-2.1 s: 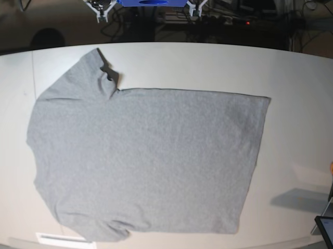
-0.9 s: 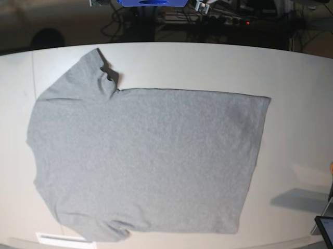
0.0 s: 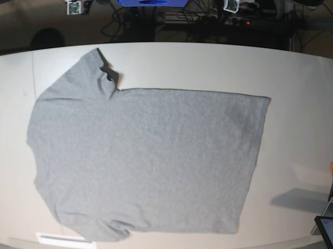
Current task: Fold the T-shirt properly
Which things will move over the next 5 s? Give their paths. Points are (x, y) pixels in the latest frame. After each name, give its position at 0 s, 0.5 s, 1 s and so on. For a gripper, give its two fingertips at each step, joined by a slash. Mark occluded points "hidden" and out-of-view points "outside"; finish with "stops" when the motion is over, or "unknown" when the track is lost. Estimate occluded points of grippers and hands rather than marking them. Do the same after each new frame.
robot's left gripper: (221, 19)/(220, 19) (221, 36)/(221, 36) (263, 54)/(263, 53) (265, 61)/(265, 61) (266, 62)/(265, 62) (266, 62)/(265, 62) (266, 62)/(265, 62) (266, 64)/(266, 64) (281, 75)/(272, 77) (277, 83)/(268, 85) (288, 80)/(281, 84)
robot's right gripper: (84, 12)/(82, 13) (66, 31)/(63, 31) (91, 49)/(88, 49) (107, 51)/(92, 51) (92, 61)/(82, 57) (95, 56)/(85, 52) (96, 59)/(87, 54) (98, 62)/(95, 61) stops

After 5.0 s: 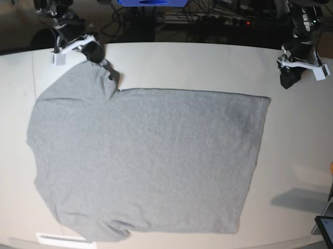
robot's left gripper: (288, 80)/(281, 84) (298, 79)/(291, 83) (290, 86)/(281, 89) (289, 81)/(280, 83) (280, 75)/(265, 79) (291, 83)/(278, 88) (282, 86)/(270, 91) (269, 96)/(257, 100) (268, 100)/(256, 105) (253, 106)/(250, 107) (254, 103)/(253, 103)

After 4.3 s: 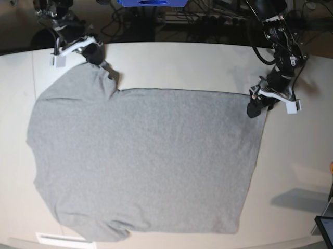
grey T-shirt: (139, 154) (140, 154) (141, 154) (144, 155) (150, 157) (156, 160) (153, 165) (150, 170) (149, 172) stops
robot's left gripper: (260, 106)/(248, 111) (252, 105)/(252, 105) (257, 105)/(256, 105) (258, 106)/(258, 107) (264, 109)/(264, 109) (270, 111)/(270, 111) (268, 121)/(267, 121) (264, 131)/(264, 131) (267, 140)/(266, 141) (260, 149)/(260, 150) (262, 151)/(261, 151)
robot's right gripper: (98, 63)/(98, 63) (98, 65)/(97, 65) (88, 72)/(87, 72) (83, 86)/(82, 86) (87, 118)/(87, 118) (88, 138)/(87, 138) (86, 150)/(86, 150) (81, 164)/(80, 164) (79, 165)/(78, 165) (78, 172)/(77, 171) (74, 171)/(73, 171)

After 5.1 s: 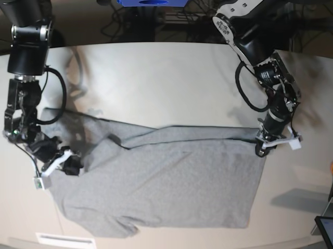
robot's left gripper: (257, 154)/(257, 154) (258, 149)/(258, 150) (270, 143)/(257, 161) (270, 116)/(251, 126) (273, 98)/(264, 105) (274, 96)/(264, 103) (274, 98)/(265, 105) (276, 105)/(263, 117) (274, 110)/(274, 110) (288, 126)/(279, 132) (280, 135)/(264, 140)
robot's right gripper: (75, 173)/(75, 173) (75, 171)/(75, 171) (80, 170)/(67, 169) (65, 146)/(54, 141) (52, 119)/(49, 106) (57, 124)/(56, 110) (56, 122)/(56, 120) (57, 121)/(57, 120) (54, 122)/(52, 107) (67, 141)/(60, 138) (86, 136)/(69, 137)

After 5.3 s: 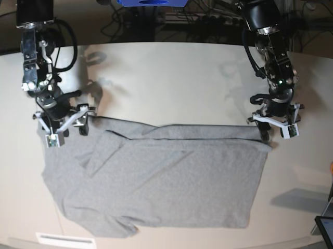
robot's left gripper: (279, 133)/(263, 138) (276, 132)/(261, 137) (265, 139)/(249, 143) (261, 148)/(245, 153) (249, 150)/(247, 151) (257, 152)/(256, 153) (256, 152)/(255, 153) (264, 149)/(255, 154) (271, 148)/(261, 154) (262, 150)/(247, 154) (262, 139)/(248, 143)
robot's right gripper: (85, 134)/(68, 135) (85, 127)/(69, 127) (85, 126)/(69, 126) (85, 126)/(69, 126) (85, 126)/(69, 126) (85, 126)/(69, 126) (91, 118)/(75, 120) (102, 125)/(85, 129) (102, 125)/(85, 128) (98, 130)/(82, 133) (92, 131)/(77, 133)

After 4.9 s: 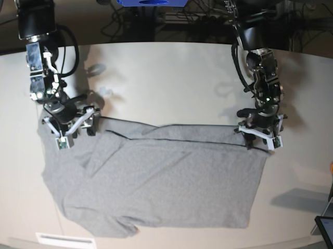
grey T-shirt: (149, 173) (149, 172) (150, 169) (150, 164) (151, 160) (150, 156) (150, 151) (150, 146) (149, 145) (149, 145) (154, 139)
robot's left gripper: (261, 141)/(247, 145) (261, 135)/(248, 140) (265, 122)/(251, 126) (270, 119)/(254, 122) (268, 126)/(253, 130) (269, 116)/(255, 119) (270, 101)/(255, 104) (291, 85)/(276, 88) (291, 101)/(276, 105) (276, 110)/(261, 113) (282, 97)/(267, 100)
robot's right gripper: (92, 135)/(77, 136) (92, 126)/(77, 127) (94, 116)/(79, 118) (95, 110)/(80, 112) (96, 107)/(81, 109) (86, 102)/(71, 104) (85, 96)/(70, 98) (87, 87)/(71, 89) (84, 85)/(68, 87) (84, 90)/(68, 92) (82, 89)/(67, 91)

